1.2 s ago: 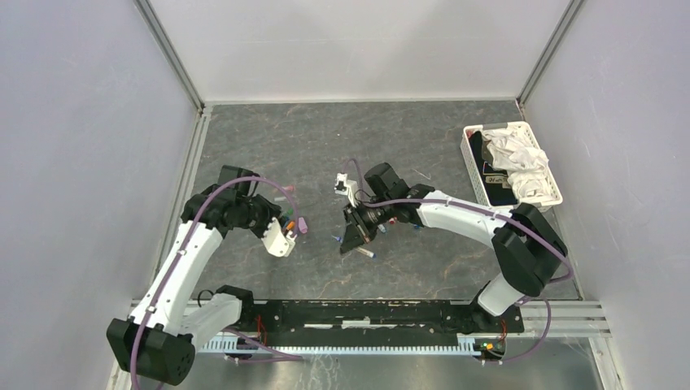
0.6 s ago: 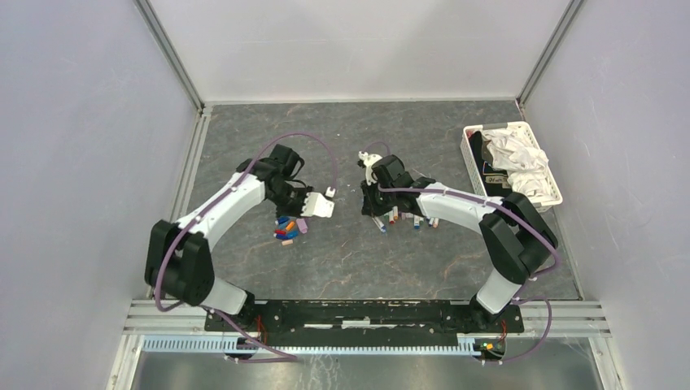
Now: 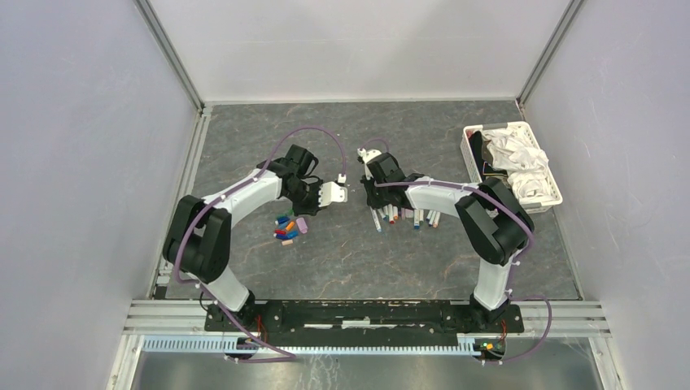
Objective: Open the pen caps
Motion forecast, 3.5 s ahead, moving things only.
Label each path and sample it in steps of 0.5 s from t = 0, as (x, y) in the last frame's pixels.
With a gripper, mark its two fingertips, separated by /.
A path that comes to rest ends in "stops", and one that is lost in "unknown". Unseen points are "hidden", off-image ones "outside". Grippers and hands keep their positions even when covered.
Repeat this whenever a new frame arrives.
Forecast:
robot's left gripper: (316, 211)/(316, 214) (317, 211)/(317, 217) (309, 179)/(316, 201) (235, 131)/(263, 142) (253, 191)/(278, 198) (249, 189)/(276, 195) (253, 188)/(279, 192) (249, 183)/(276, 186)
robot's right gripper: (371, 201)/(372, 201) (371, 200)/(373, 199) (370, 203)/(378, 200) (385, 182)/(415, 172) (469, 203)/(501, 206) (473, 200)/(505, 205) (472, 188)/(505, 192) (470, 188)/(502, 191)

